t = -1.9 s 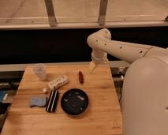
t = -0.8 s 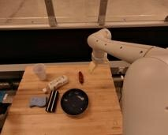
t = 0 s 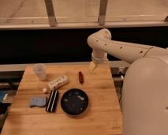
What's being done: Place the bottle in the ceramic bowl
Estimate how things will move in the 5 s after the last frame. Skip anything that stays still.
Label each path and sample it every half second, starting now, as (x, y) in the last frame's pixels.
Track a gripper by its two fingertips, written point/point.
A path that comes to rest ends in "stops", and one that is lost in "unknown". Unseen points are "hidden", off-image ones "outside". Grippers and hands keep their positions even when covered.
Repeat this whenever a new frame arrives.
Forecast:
robot's right gripper: (92, 73)/(105, 65) (92, 73)/(105, 64) (83, 73)/(94, 62) (66, 76)/(73, 62) (63, 77)/(70, 63) (63, 79)/(70, 66) (58, 83)/(62, 70) (56, 87)/(60, 75) (57, 88)/(59, 77) (58, 88)/(59, 80) (59, 85)/(60, 83)

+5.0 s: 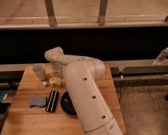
white labeled plastic bottle: (58, 82) (62, 76) (69, 72) (73, 74) (72, 79) (72, 84) (72, 87) (73, 91) (74, 99) stops
robot's right gripper: (59, 85)/(60, 83) (61, 79)/(62, 78) (69, 74)/(69, 73) (74, 75)/(75, 75) (72, 82)/(73, 81) (73, 88)/(73, 87) (72, 88)/(73, 87) (73, 91)/(73, 90) (74, 101)/(74, 100) (72, 106)/(77, 98) (69, 107)/(77, 95)

